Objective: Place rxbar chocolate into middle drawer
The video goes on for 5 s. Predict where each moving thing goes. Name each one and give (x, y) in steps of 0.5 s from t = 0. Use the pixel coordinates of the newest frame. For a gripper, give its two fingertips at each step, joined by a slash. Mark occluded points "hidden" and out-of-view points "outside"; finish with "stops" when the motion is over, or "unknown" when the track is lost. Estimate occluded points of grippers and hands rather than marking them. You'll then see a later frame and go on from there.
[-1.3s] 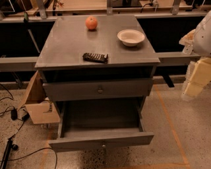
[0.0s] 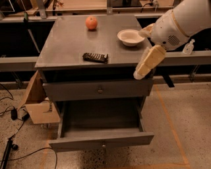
robot gripper with cream fingers: (137, 77)/(139, 33) (124, 68)/(127, 33) (118, 65)/(123, 33) (113, 58)/(120, 32) (107, 53)/(117, 32) (101, 58)/(113, 37) (94, 63)/(108, 42) (93, 62)/(104, 46) (93, 61)/(102, 48) (94, 58)/(99, 50) (94, 56)/(98, 50)

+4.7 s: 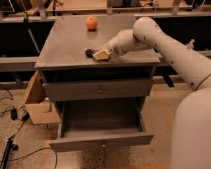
black rxbar chocolate bar: (98, 55) (100, 54) (106, 50) (110, 60) (106, 80) (107, 88) (107, 96) (107, 105) (106, 115) (105, 121) (104, 124)
robot gripper with cream fingers: (94, 56)/(98, 50) (96, 56)/(100, 48) (103, 53)/(107, 43) (107, 63)/(111, 52) (104, 83)/(108, 73) (104, 91)/(108, 81) (105, 99)/(109, 89) (105, 107)/(109, 98) (104, 118)/(108, 109) (103, 123)/(107, 115) (102, 126)/(105, 119)

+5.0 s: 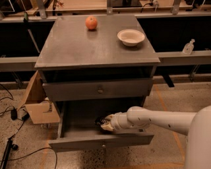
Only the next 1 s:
black rxbar chocolate bar: (104, 124) (105, 127) (106, 130)
robot gripper with cream fingers: (102, 126)/(105, 119) (105, 126)/(108, 119) (108, 125)/(111, 119)

